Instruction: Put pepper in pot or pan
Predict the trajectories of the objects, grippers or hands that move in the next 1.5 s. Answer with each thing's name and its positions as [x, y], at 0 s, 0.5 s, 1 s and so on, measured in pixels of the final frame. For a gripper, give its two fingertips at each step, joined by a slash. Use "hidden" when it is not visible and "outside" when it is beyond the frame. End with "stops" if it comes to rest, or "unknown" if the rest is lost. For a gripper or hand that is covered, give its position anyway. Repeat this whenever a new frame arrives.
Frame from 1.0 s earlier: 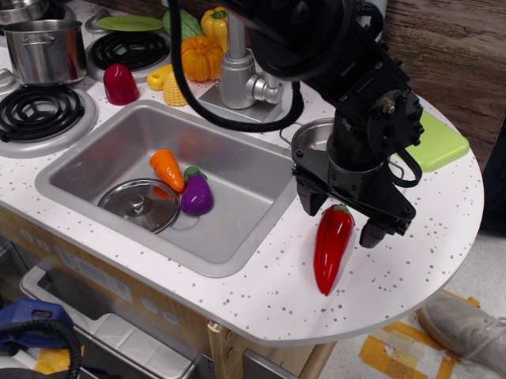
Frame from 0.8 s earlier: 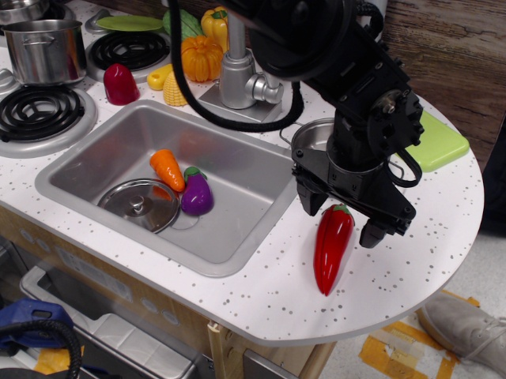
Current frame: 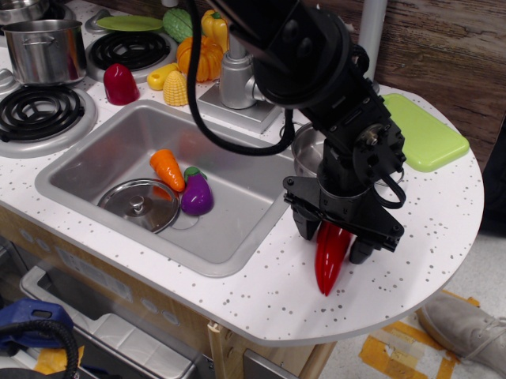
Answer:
red chili pepper: [333, 246] [329, 237] [338, 186] [330, 149]
black robot gripper: [308, 238]/[356, 262] [308, 227]/[350, 248] [323, 178]/[358, 201] [320, 138]/[352, 161]

